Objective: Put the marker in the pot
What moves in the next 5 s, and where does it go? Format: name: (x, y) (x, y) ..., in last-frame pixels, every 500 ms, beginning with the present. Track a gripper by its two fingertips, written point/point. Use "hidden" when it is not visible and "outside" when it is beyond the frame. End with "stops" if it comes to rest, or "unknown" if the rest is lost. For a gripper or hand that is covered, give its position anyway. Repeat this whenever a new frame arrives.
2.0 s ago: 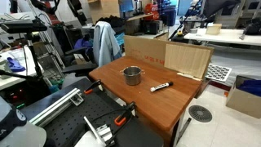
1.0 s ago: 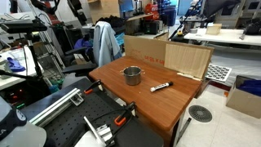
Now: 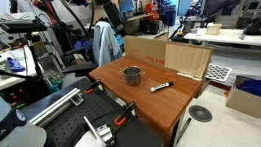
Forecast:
black and white marker: (162, 87) (162, 87) (162, 87) (162, 87) (162, 87) (162, 87) (160, 85) (158, 78) (158, 63) (152, 58) (145, 55)
gripper: (125, 35)/(124, 30) (140, 58)/(139, 49) (159, 79)/(156, 67) (169, 87)/(165, 75) (171, 87)/(167, 75) (169, 90)/(165, 79) (169, 86)/(167, 81) (167, 80)/(166, 78) (168, 64)/(166, 62) (169, 49)/(167, 47) (158, 49)/(157, 48)

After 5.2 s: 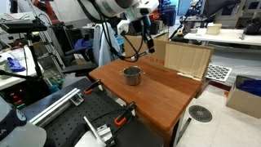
black and white marker: (142, 54) (137, 56) (136, 57) (136, 60) (135, 63) (135, 66) (135, 67) (136, 67) (136, 68) (137, 70) (135, 72)
gripper: (153, 52)/(152, 50) (147, 53)/(146, 52) (146, 52)/(145, 51) (146, 54)/(145, 53) (145, 58)/(144, 57) (145, 61)/(144, 60) (146, 61)/(145, 60) (147, 60)/(146, 59) (146, 67)/(145, 64) (147, 66)/(143, 61) (147, 58)/(144, 52)

